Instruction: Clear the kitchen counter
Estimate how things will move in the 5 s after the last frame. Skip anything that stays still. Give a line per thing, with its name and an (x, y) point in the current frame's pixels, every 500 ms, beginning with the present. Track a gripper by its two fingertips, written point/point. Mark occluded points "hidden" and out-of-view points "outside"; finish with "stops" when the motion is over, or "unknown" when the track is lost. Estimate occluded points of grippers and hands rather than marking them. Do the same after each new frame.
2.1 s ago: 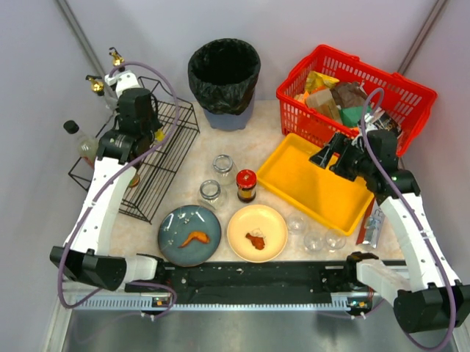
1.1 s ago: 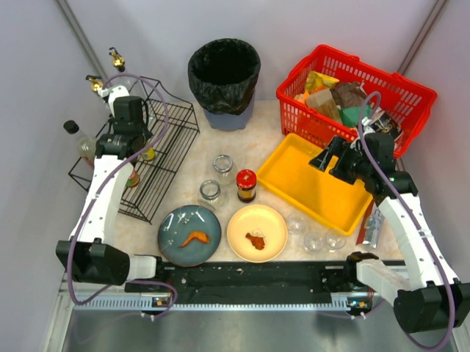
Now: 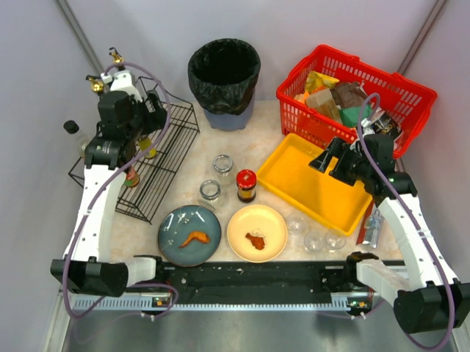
red-lidded sauce jar: (246, 186) (246, 186) (246, 186) (246, 186) (244, 179) (223, 152) (186, 121) (165, 116) (162, 114) stops
robot's left gripper: (140, 119)/(166, 113) (218, 142)/(240, 150) (238, 164)/(261, 173) (236, 178)/(257, 186) (235, 179)/(252, 185) (220, 137)/(241, 141) (162, 107)/(184, 104) (150, 106)/(171, 101) (149, 109)/(167, 102) (150, 108)/(168, 101) (147, 100)/(173, 92)
robot's right gripper: (312, 163)/(330, 172) (310, 164)/(329, 173) (311, 165)/(331, 174) (311, 168)/(332, 177) (312, 168)/(333, 177) (313, 169)/(334, 177) (314, 170)/(336, 178) stops

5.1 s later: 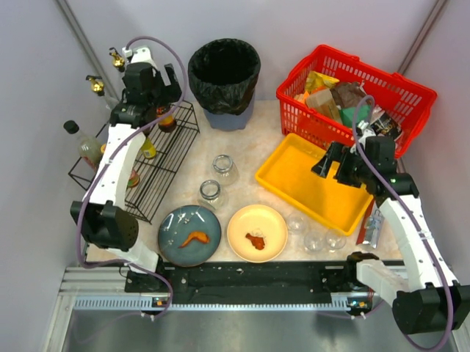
clear glass jar: (211, 194) (211, 194) (211, 194) (209, 192) (207, 191) (205, 189) stops
robot's left gripper: (151, 96)/(177, 88) (155, 106)/(182, 104) (155, 135)/(181, 136) (161, 154)/(185, 158) stops
robot's right gripper: (314, 169)/(336, 175) (265, 177)/(283, 166) (222, 202)/(236, 183) (210, 208)/(222, 188) (208, 205)/(219, 185) (202, 202)/(208, 181) (205, 205)/(212, 187) (202, 199)/(212, 181) (200, 199)/(211, 180) (202, 204)/(210, 185) (203, 201)/(210, 185)

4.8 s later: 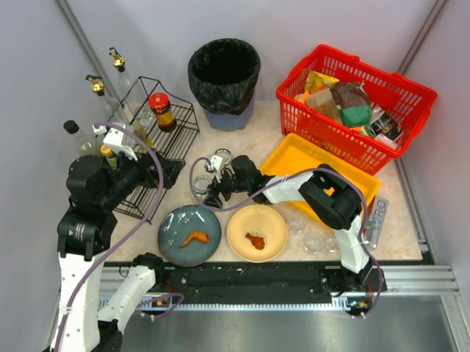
clear glass jar: (204, 188) (201, 188) (189, 178) (179, 182) (173, 183) (169, 186) hidden hidden hidden hidden hidden
robot's left gripper: (158, 155)/(184, 160) (155, 152)/(181, 158) (154, 149)/(179, 155) (157, 146)/(181, 154) (156, 146)/(180, 153) stops
robot's right gripper: (203, 201)/(209, 187) (200, 201)/(207, 185) (181, 189)/(189, 172) (174, 198)/(182, 182) (168, 196)/(176, 179) (164, 198)/(172, 181) (156, 195)/(164, 179) (148, 196)/(158, 179) (146, 193)/(157, 177) (146, 196)/(159, 177) (157, 204)/(169, 184)

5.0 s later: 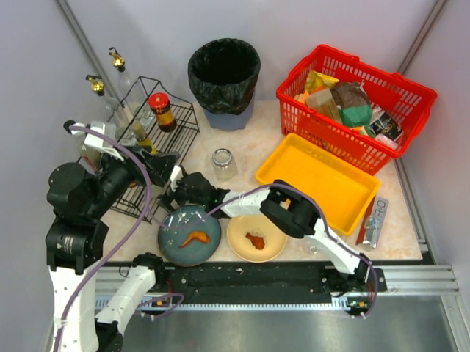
clear glass jar: (224, 164) (224, 164) hidden (224, 164) (223, 164) (220, 164) (206, 166) (192, 159) (186, 159) (179, 157) (176, 157)
robot's left gripper: (152, 146)/(178, 152) (150, 153)/(176, 159) (150, 156)/(177, 160) (152, 155)/(178, 159) (153, 155)/(179, 159) (152, 154)/(178, 159) (152, 155)/(179, 159) (155, 154)/(181, 159) (154, 153)/(179, 157) stops
robot's right gripper: (158, 204)/(170, 184) (181, 202)/(194, 179) (215, 183)/(236, 168) (214, 171)/(235, 160) (215, 173)/(233, 164) (214, 174)/(230, 165) (201, 180)/(215, 167) (187, 173)/(199, 159) (184, 176)/(196, 162) (178, 172)/(189, 157) (175, 170)/(186, 155)

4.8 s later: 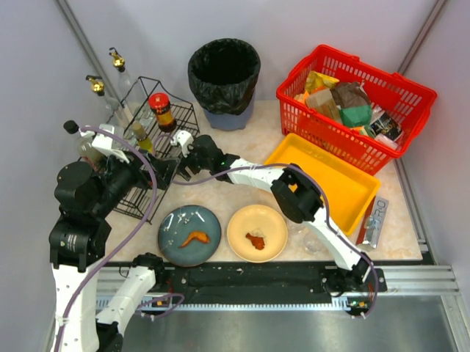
robot's left gripper: (151, 152)/(178, 157) (151, 152)/(178, 157) (151, 152)/(178, 157) (150, 151)/(177, 156) (150, 151)/(177, 156) (150, 151)/(177, 157) (150, 151)/(177, 157) (150, 151)/(177, 157) (150, 153)/(177, 158) (154, 155)/(180, 162) (157, 160)/(182, 166)
robot's right gripper: (177, 172)/(188, 157) (172, 167)/(183, 153) (169, 166)/(180, 152) (166, 167)/(179, 149) (174, 176)/(187, 158) (174, 163)/(180, 155) (172, 157)/(174, 155) (172, 158)/(173, 157) (181, 169)/(189, 162) (200, 195)/(213, 182) (209, 220)/(219, 209)

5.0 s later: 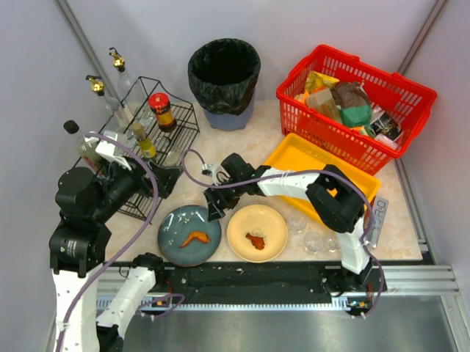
blue-grey plate: (189, 235) (189, 235) (189, 235) (196, 227) (205, 211) (208, 191) (213, 173) (217, 160) (219, 159) (225, 166) (230, 167)
orange chicken wing: (195, 238) (195, 238) (195, 238) (202, 230) (210, 214) (212, 196) (216, 179) (219, 167) (222, 166) (227, 173) (230, 174)
robot's left gripper: (157, 160)/(182, 166) (156, 160)/(181, 166) (157, 161)/(182, 167) (158, 161)/(183, 167) (152, 158)/(178, 157) (160, 164)/(183, 157) (165, 172)/(185, 161) (175, 176)/(190, 165) (194, 168)/(196, 166) (205, 170)/(205, 170) (208, 170)/(208, 170)
robot's right gripper: (209, 220)/(219, 210) (204, 223)/(211, 216) (205, 219)/(208, 217) (207, 217)/(207, 217) (223, 198)/(223, 198) (230, 179)/(230, 179) (236, 166)/(236, 166) (245, 153)/(245, 153) (248, 153)/(248, 153) (247, 158)/(254, 165) (243, 159)/(250, 164)

